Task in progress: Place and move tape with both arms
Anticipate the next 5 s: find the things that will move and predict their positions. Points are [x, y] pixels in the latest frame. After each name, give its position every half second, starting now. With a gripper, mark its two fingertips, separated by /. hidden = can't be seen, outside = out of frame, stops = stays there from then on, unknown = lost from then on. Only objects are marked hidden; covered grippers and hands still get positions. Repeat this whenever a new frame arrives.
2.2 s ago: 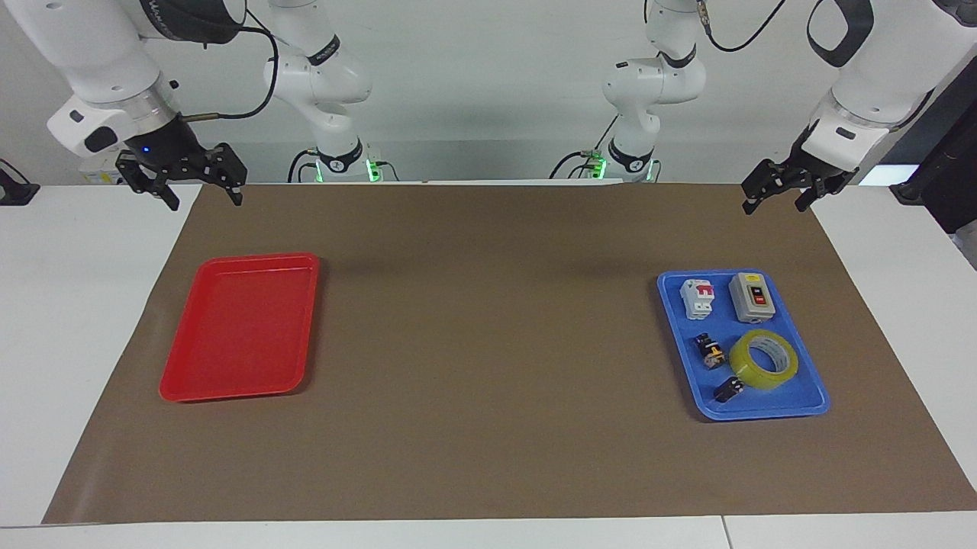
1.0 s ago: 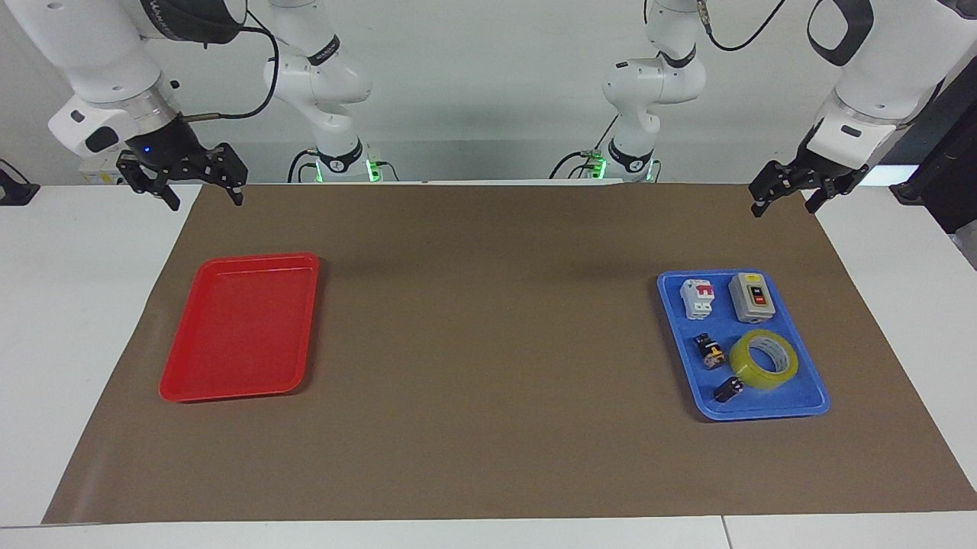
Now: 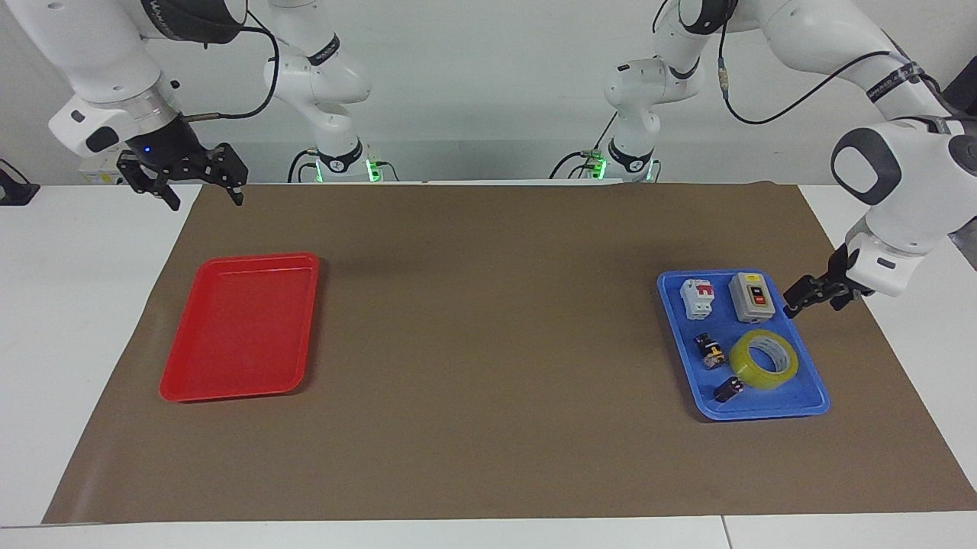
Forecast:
yellow tape roll: [763, 358] [763, 358] [763, 358] [763, 358] [765, 351] [755, 328] [665, 314] [556, 310] [509, 313] [493, 320] [493, 320]
robot's left gripper: [794, 313]/[838, 305] [787, 350]/[826, 341] [769, 353]/[805, 343] [757, 356]/[790, 345] [773, 352]/[782, 349] [795, 317]/[804, 315] [687, 318]/[696, 315] [563, 310]/[573, 308] [513, 323]/[522, 321] [501, 325]/[525, 321] [564, 299]/[606, 288]
robot's right gripper: [178, 205]/[237, 201] [178, 205]/[237, 201] [179, 205]/[237, 201] [179, 205]/[238, 201] [179, 205]/[238, 201] [179, 205]/[238, 201] [179, 205]/[238, 201] [180, 205]/[239, 201] [182, 204]/[241, 199] [205, 212]/[262, 205] [309, 246]/[362, 240]

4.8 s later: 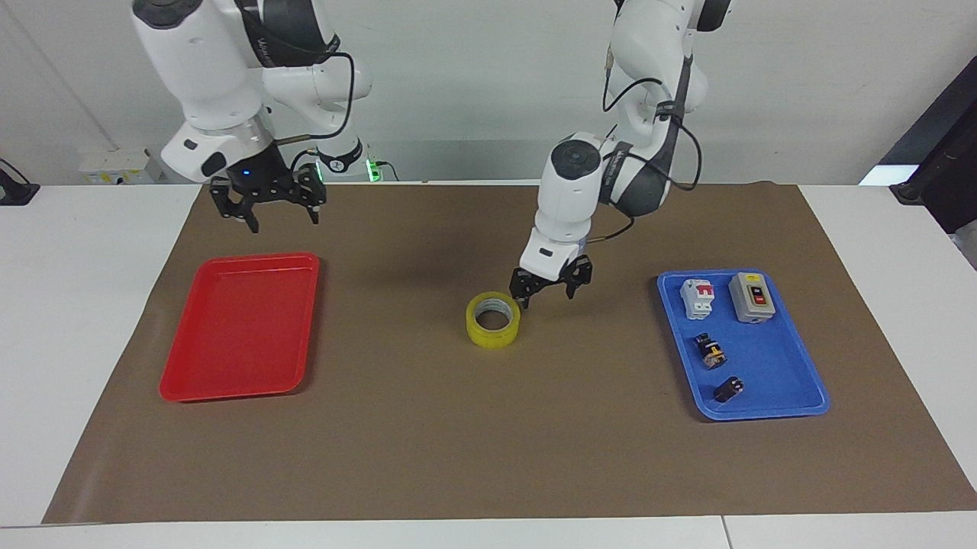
yellow tape roll: [493, 320] [493, 320] [493, 320] [493, 320] [446, 322] [372, 324] [297, 318] [260, 315] [246, 313] stops
robot's left gripper: [527, 308]/[568, 298] [651, 285]/[695, 274] [745, 243]/[792, 235] [766, 216]/[814, 210] [758, 210]/[806, 205] stops
robot's right gripper: [257, 228]/[313, 221] [411, 293]/[459, 289] [450, 320]/[493, 316] [449, 321]/[488, 317] [465, 320]/[475, 320] [375, 334]/[386, 333] [247, 325]/[259, 322] [229, 326]/[240, 323] [217, 324]/[227, 321] [214, 329]/[236, 323] [196, 294]/[247, 282]

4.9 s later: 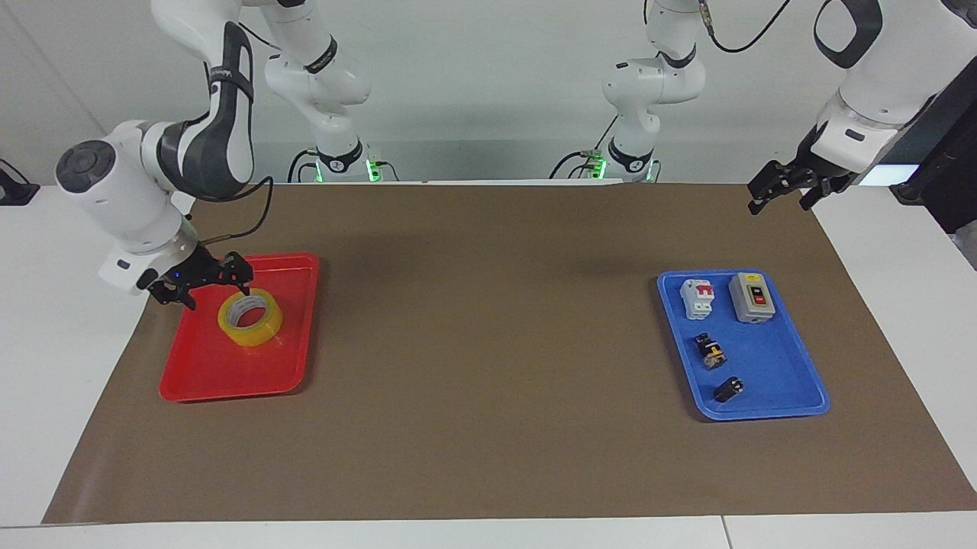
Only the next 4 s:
robot's right gripper: [195, 305]/[245, 292] [174, 241]/[232, 233] [179, 193]/[236, 185] [175, 197]/[234, 189] stops

